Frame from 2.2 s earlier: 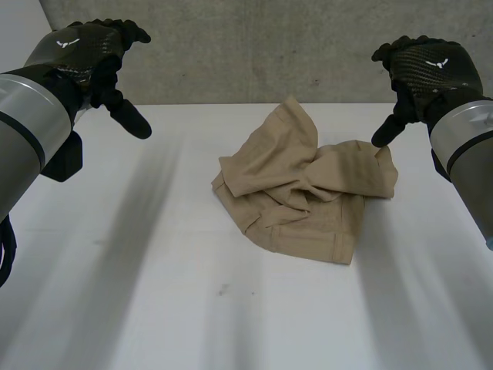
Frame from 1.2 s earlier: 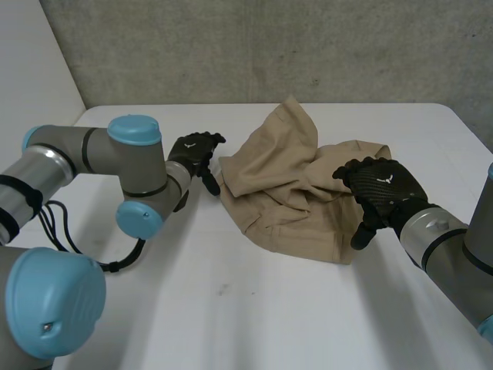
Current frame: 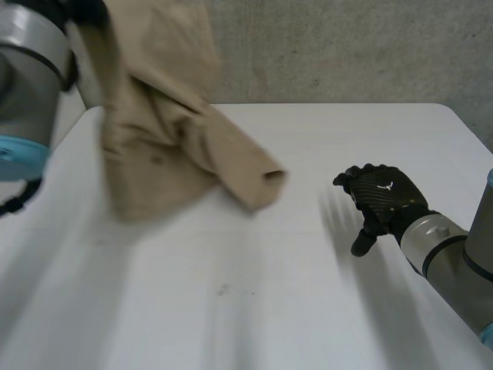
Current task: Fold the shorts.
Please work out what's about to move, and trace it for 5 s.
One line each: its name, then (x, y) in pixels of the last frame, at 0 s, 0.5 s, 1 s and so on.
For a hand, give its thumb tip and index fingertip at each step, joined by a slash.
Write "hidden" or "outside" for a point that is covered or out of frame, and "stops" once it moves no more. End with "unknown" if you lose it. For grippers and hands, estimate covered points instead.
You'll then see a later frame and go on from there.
khaki shorts: (176, 114) (190, 172) (236, 219) (236, 218) (242, 185) (231, 114) (217, 150) (233, 143) (243, 128) (255, 229) (257, 265)
left robot hand: (102, 22)/(103, 6) (296, 178)/(319, 103) (195, 177)/(203, 106) (126, 195)/(128, 142) (120, 166)/(123, 134) (112, 94)/(113, 71) (96, 62)/(96, 29) (119, 91)/(121, 61) (143, 156)/(149, 125) (150, 297)/(169, 247) (158, 238)/(183, 173)
right robot hand: (355, 253)/(335, 183) (368, 241)/(351, 170) (339, 214)/(318, 138) (275, 197)/(253, 128) (253, 129)/(240, 83) (280, 32)/(274, 8) (357, 89)/(344, 48) (350, 108)/(338, 67) (349, 156)/(332, 118) (372, 286)/(340, 249) (388, 313)/(351, 269)

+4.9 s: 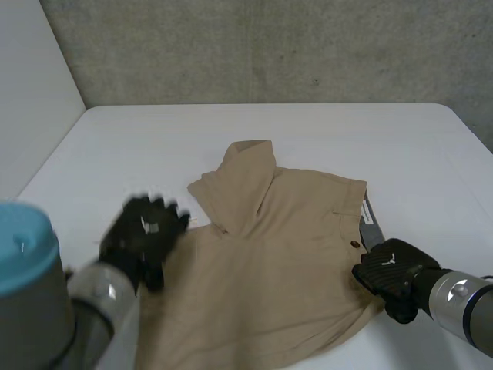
left robot hand: (156, 287)/(186, 217) (179, 213)/(200, 166) (193, 199)/(210, 170) (191, 195)/(211, 159) (194, 193)/(213, 160) (186, 196)/(203, 165) (180, 199)/(199, 162) (178, 206)/(198, 171) (169, 215)/(191, 177) (173, 212)/(193, 177) (171, 208)/(186, 175)
right robot hand: (393, 314)/(356, 273) (384, 312)/(348, 269) (380, 312)/(345, 270) stops

